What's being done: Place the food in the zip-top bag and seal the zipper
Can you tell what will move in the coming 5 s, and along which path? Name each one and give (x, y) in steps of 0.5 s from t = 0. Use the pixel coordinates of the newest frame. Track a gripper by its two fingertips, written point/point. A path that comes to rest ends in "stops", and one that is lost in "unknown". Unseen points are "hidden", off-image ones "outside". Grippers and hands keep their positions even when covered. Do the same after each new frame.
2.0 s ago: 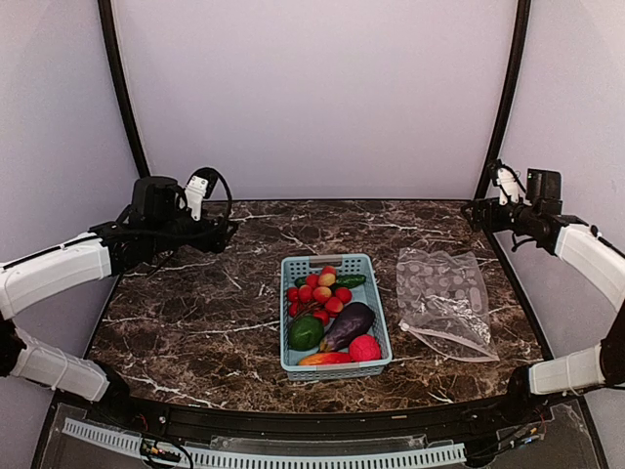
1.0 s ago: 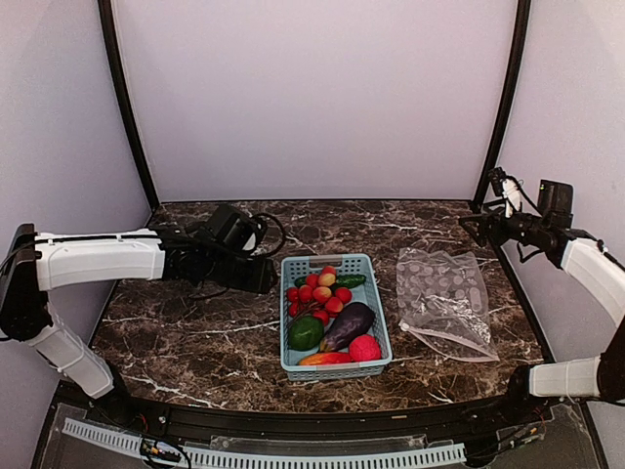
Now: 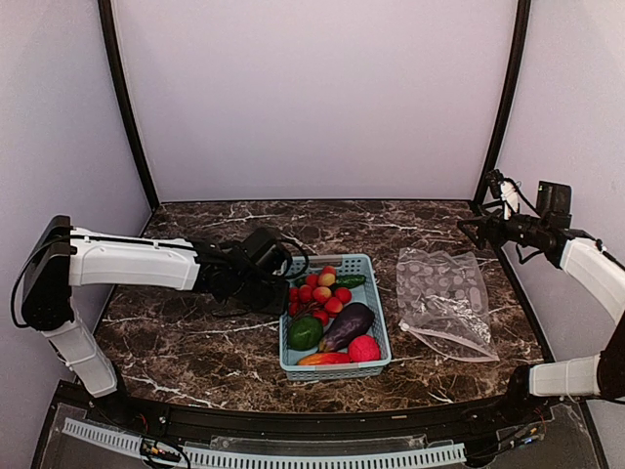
light blue plastic basket: (334, 317) (320, 326) (266, 291) (245, 285) (241, 284) stops
clear zip-top bag: (444, 302) (444, 302) (444, 302) (444, 302) (444, 302) (444, 302) (443, 296) (442, 284) (433, 232) (430, 206) (396, 243)
purple eggplant: (348, 325) (336, 342) (282, 298) (263, 292) (259, 291) stops
bunch of red lychees: (318, 295) (321, 305) (260, 270) (242, 267) stops
green cucumber: (332, 281) (342, 293) (275, 260) (257, 256) (253, 254) stops
green avocado: (305, 332) (293, 336) (241, 301) (223, 297) stops
round red fruit: (363, 349) (343, 372) (294, 321) (272, 314) (268, 311) stops
long orange-red vegetable: (324, 360) (299, 369) (254, 326) (237, 319) stops
robot's left gripper: (278, 304)/(286, 305) (280, 303)/(282, 303) (225, 275)/(227, 275) (202, 270)/(204, 270) (189, 252)/(209, 251) (228, 231)/(249, 234) (245, 234)/(266, 237) (247, 240)/(267, 243) (232, 236)/(259, 241) (224, 241)/(250, 246) (217, 249)/(247, 255)
robot's right gripper: (459, 224)/(480, 209) (459, 224)/(480, 209) (458, 225)/(479, 210) (458, 228)/(478, 213) (465, 240)/(481, 219) (457, 335)/(460, 307) (458, 345)/(461, 318) (459, 309)/(460, 308) (434, 236)/(435, 236) (437, 186)/(438, 185) (399, 247)/(400, 247)

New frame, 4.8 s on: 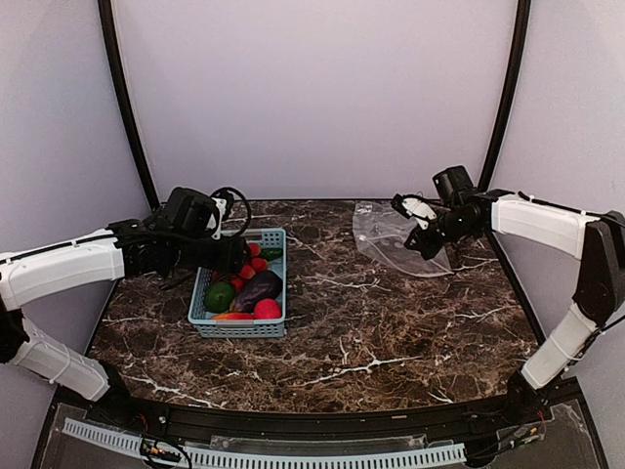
clear zip-top bag: (399, 240) (390, 246) (389, 247) (389, 248) (389, 248) (389, 248) (388, 246) (387, 232) (384, 221) (385, 224) (388, 228)
purple eggplant: (258, 290) (258, 290) (258, 290) (258, 290) (258, 290) (257, 290) (254, 285) (278, 259) (313, 242) (347, 252) (376, 259)
robot's left gripper: (222, 247)/(250, 252) (214, 253)/(238, 260) (247, 271)/(266, 282) (252, 277)/(267, 289) (255, 277)/(270, 290) (252, 278)/(270, 293) (244, 270)/(261, 285) (245, 231)/(266, 243) (315, 233)/(331, 237) (368, 252)/(384, 246) (360, 256)/(375, 244)
robot's right gripper: (406, 245)/(407, 244) (400, 255)/(400, 255) (400, 257)/(400, 256) (400, 257)/(400, 257) (401, 257)/(401, 257) (401, 257)/(401, 257) (402, 257)/(402, 256) (404, 250)/(405, 250) (393, 220)/(394, 220) (388, 232)/(388, 231) (394, 223)/(395, 222)

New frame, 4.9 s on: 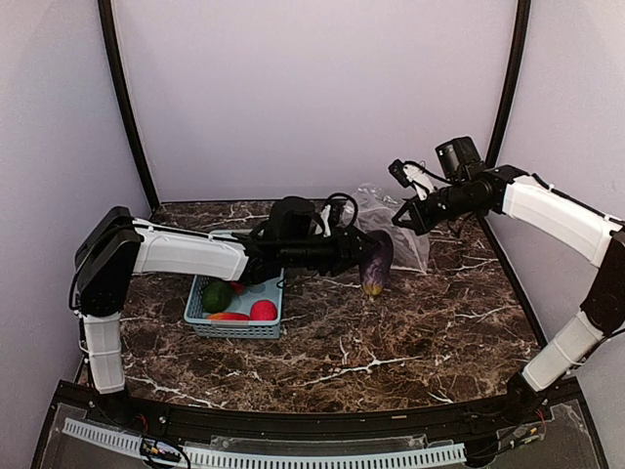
clear zip-top bag: (387, 227) (398, 238) (407, 241) (411, 239) (410, 238) (408, 238) (408, 239) (408, 240) (409, 239) (411, 241) (416, 246)
purple eggplant: (376, 261) (377, 249) (380, 239) (399, 238) (431, 250) stops
robot's left gripper: (362, 257)/(378, 246) (366, 248)/(380, 232) (367, 236)/(378, 217) (368, 230)/(389, 208) (352, 243)/(376, 230) (350, 245)/(369, 237) (366, 227)/(378, 221) (364, 235)/(369, 233) (358, 240)/(374, 232) (308, 227)/(344, 222) (224, 242)/(258, 258)
robot's right gripper: (394, 222)/(394, 221) (392, 230)/(392, 230) (385, 230)/(386, 230) (402, 219)/(403, 219) (401, 217)/(401, 217) (399, 218)/(400, 218) (398, 220)/(398, 220) (404, 217)/(405, 217) (406, 217)/(406, 217) (413, 217)/(413, 217) (422, 226)/(423, 226)

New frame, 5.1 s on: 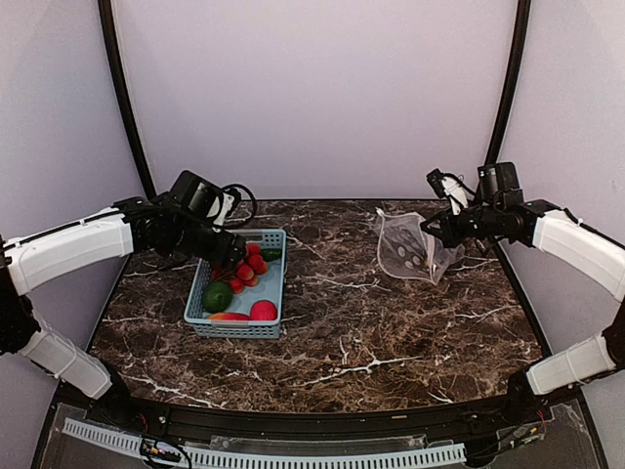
clear zip-top bag: (416, 246) (414, 249) (414, 250) (416, 250) (417, 250) (417, 250) (415, 252) (413, 239) (404, 238) (394, 239) (396, 238)
purple eggplant: (433, 254) (430, 256) (430, 256) (431, 256) (432, 256) (432, 256) (431, 257) (430, 252) (420, 251) (411, 250) (412, 250)
bunch of red lychees: (238, 267) (238, 267) (238, 267) (240, 267) (241, 268) (238, 257) (239, 232) (280, 211) (324, 199) (367, 188) (379, 210)
green cucumber: (252, 254) (252, 254) (252, 254) (252, 254) (252, 254) (252, 256) (250, 263) stops
robot's left gripper: (214, 240)/(245, 254) (209, 266)/(227, 278) (211, 268)/(223, 277) (214, 273)/(225, 283) (217, 277)/(223, 282) (221, 267)/(221, 268) (224, 244)/(224, 244) (261, 217)/(262, 217) (319, 204)/(319, 204) (357, 199)/(358, 200) (370, 231)/(370, 232)
robot's right gripper: (422, 226)/(423, 226) (422, 232)/(422, 231) (421, 232)/(421, 232) (426, 230)/(426, 230) (426, 231)/(426, 231) (426, 232)/(426, 231) (425, 233)/(426, 233) (418, 218)/(418, 218) (403, 203)/(403, 203) (395, 204)/(396, 204) (398, 200)/(398, 200)

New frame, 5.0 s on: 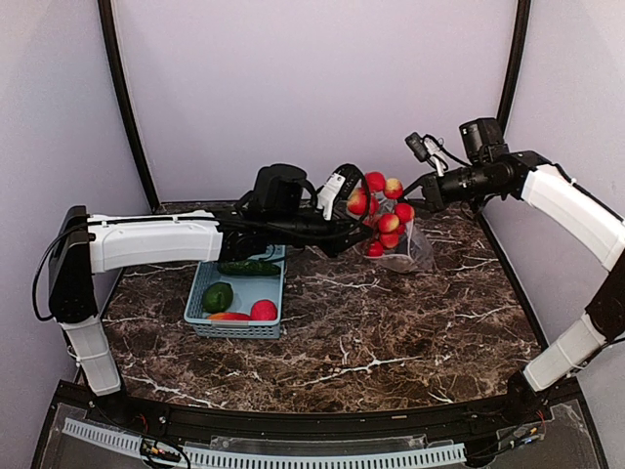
clear zip-top bag: (396, 238) (399, 236) (399, 236) (398, 238) (400, 238) (403, 232) (405, 229) (403, 229) (400, 233) stops
purple eggplant: (412, 250) (414, 250) (414, 250) (413, 250) (414, 250) (419, 244) (422, 240) (421, 240) (416, 245) (411, 249) (409, 252)
bunch of red lychees: (380, 212) (380, 222) (383, 222) (383, 202) (395, 218) (391, 223) (382, 214) (388, 210) (391, 229) (393, 243) (394, 250)
robot's left gripper: (370, 232)/(370, 232) (367, 244)/(367, 244) (371, 240)/(372, 240) (370, 217)/(370, 218) (381, 233)/(382, 234) (374, 234)/(375, 235) (367, 225)/(367, 225) (379, 215)/(379, 215) (390, 234)/(391, 235) (380, 223)/(396, 236) (337, 196)/(359, 197)

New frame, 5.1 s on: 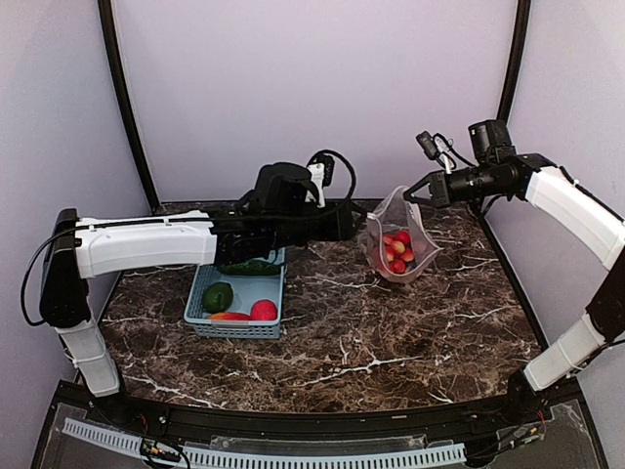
clear zip-top bag: (399, 238) (400, 240) (405, 235) (422, 222) (432, 232) (425, 243) (423, 247) (423, 249) stops
purple eggplant: (408, 252) (408, 253) (409, 251) (418, 245) (441, 247) (440, 256) (440, 260) stops
bunch of red lychees: (394, 251) (394, 253) (397, 248) (406, 242) (425, 245) (416, 252) (415, 255) stops
robot's left gripper: (344, 216)/(365, 215) (375, 243)/(381, 242) (375, 228)/(376, 228) (364, 219)/(389, 226) (253, 253)/(282, 258) (242, 293)/(265, 294) (250, 310)/(273, 310) (253, 305)/(271, 305) (243, 248)/(264, 247) (238, 304)/(264, 303) (253, 310)/(275, 309)
robot's right gripper: (405, 196)/(405, 196) (401, 200)/(401, 200) (416, 182)/(416, 182) (443, 163)/(443, 163) (425, 190)/(425, 189) (413, 214)/(413, 214) (414, 213)/(415, 213) (415, 213)/(415, 213) (414, 215)/(414, 215) (414, 219)/(414, 219) (414, 222)/(414, 222)

